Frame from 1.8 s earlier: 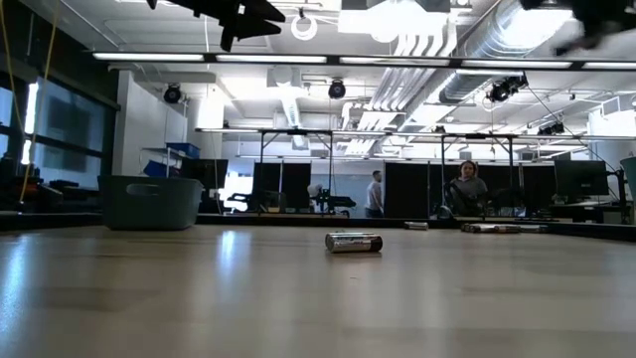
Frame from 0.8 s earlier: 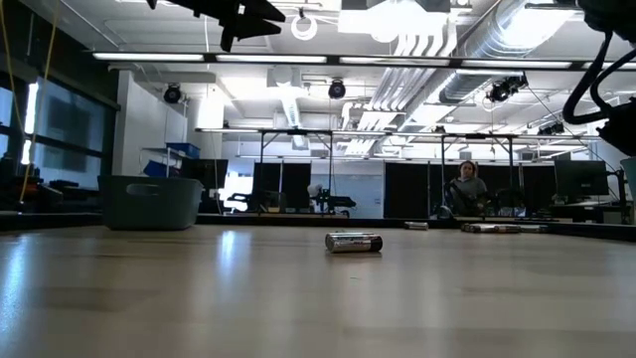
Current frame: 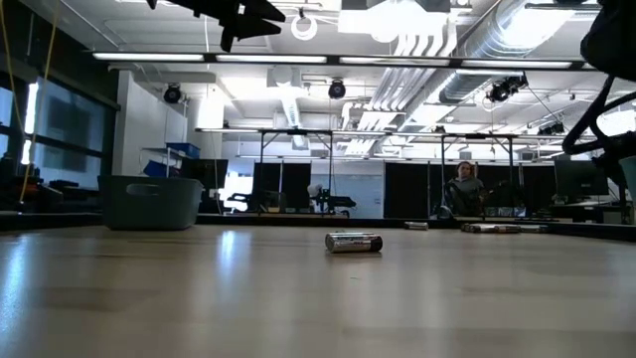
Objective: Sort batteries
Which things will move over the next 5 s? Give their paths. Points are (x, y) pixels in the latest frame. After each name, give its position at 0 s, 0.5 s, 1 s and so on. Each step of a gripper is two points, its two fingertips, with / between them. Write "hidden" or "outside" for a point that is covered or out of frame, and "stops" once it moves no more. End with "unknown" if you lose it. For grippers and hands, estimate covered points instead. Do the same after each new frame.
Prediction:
silver and black battery: (341, 237) (341, 237) (341, 237) (341, 237) (341, 237) (368, 212) (435, 152) (503, 91) (598, 68) hidden hidden
robot's left gripper: (281, 31)/(285, 21) (281, 31)/(285, 21) (281, 31)/(285, 21) (284, 26)/(287, 14) (283, 29)/(286, 17) (274, 32)/(277, 19) (274, 30)/(277, 18) (274, 31)/(278, 20) (276, 18)/(280, 8) stops
robot's right gripper: outside outside (488, 53)/(505, 74) (341, 124)/(360, 144) (318, 193)/(345, 201) (342, 230)/(368, 234) (362, 232)/(365, 232) (451, 82)/(452, 84) outside outside outside

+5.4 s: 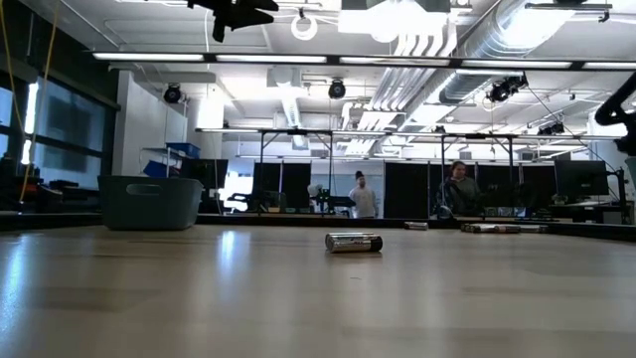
silver and black battery: (350, 241) (350, 241) (350, 241) (350, 241) (350, 241) (350, 241) (354, 239) (365, 235) hidden hidden hidden
robot's left gripper: (274, 20)/(279, 10) (274, 19)/(279, 9) (277, 16)/(281, 5) (272, 38)/(275, 26) (261, 79)/(261, 67) (308, 187)/(311, 175) (330, 243)/(336, 245) (350, 244)/(352, 243) outside outside outside
robot's right gripper: outside (597, 53)/(613, 70) (386, 96)/(390, 119) (407, 144)/(403, 167) (449, 13)/(456, 39) outside outside outside outside outside outside

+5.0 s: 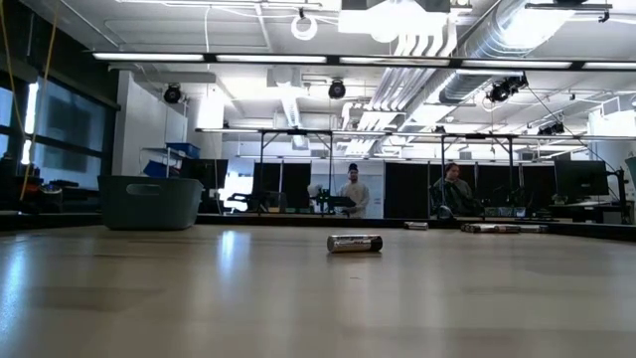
silver and black battery: (355, 244) (355, 244) (355, 244) (355, 244) (355, 244) (355, 244) (355, 244) (357, 244) (371, 244) (384, 244) (396, 244)
robot's left gripper: outside outside outside outside outside outside (332, 62)/(337, 36) (330, 207)/(333, 201) (345, 254)/(349, 256) (363, 230)/(370, 225) (377, 230)/(398, 233)

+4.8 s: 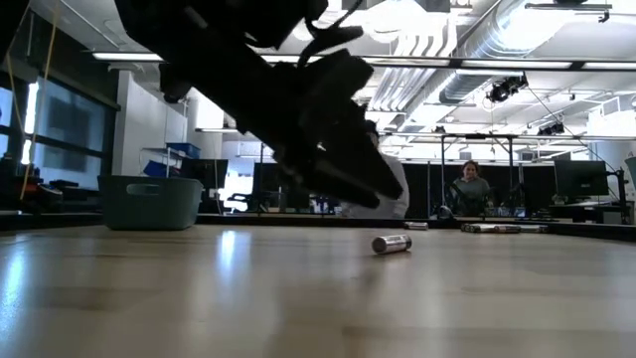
silver and black battery: (392, 244) (399, 244) (393, 162) hidden hidden hidden hidden hidden (348, 246) (339, 254) (347, 255)
robot's left gripper: (379, 210)/(401, 202) (398, 252)/(418, 256) (376, 254)/(379, 253) outside outside outside outside outside (304, 4)/outside (366, 185)/(306, 211) (356, 274)/(312, 292)

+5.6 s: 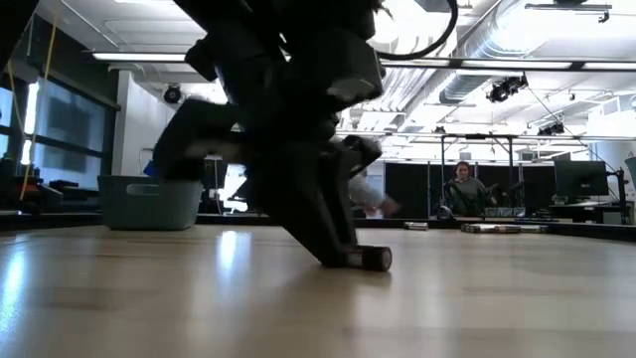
robot's left gripper: (327, 306)/(316, 311) (401, 14)/(402, 6) outside outside outside (303, 18)/outside (302, 19)/outside (302, 19)/outside (307, 41)/(318, 9) (309, 89)/(317, 73) (298, 97)/(302, 79)
robot's right gripper: outside outside outside outside outside outside outside outside outside (514, 97)/(521, 101) (507, 177)/(509, 178)

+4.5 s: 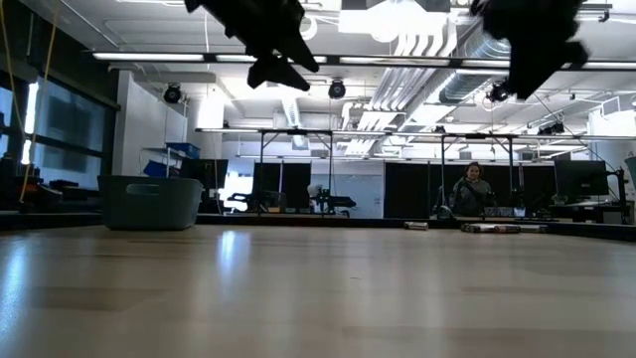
copper and black battery: (508, 229) (508, 229) (508, 229) (513, 227) (448, 167) (329, 67) (307, 35) (300, 24) (260, 73) hidden hidden
robot's left gripper: (309, 89)/(317, 73) (298, 97)/(302, 79) (306, 88)/(311, 71) (311, 84)/(316, 66) (292, 75)/(296, 60) (291, 64)/(291, 48) (308, 36)/(307, 17) (308, 32)/(308, 25) (284, 72)/(285, 70) (158, 167)/(161, 166) (139, 200)/(147, 199)
robot's right gripper: (514, 97)/(521, 101) (507, 177)/(509, 178) (514, 221)/(509, 216) (518, 234)/(518, 233) (460, 189)/(461, 190) (328, 29)/(328, 31) (313, 15)/(313, 17) (300, 18)/(300, 20) (307, 24)/(312, 38) (319, 29)/(323, 43) (341, 29)/(344, 42)

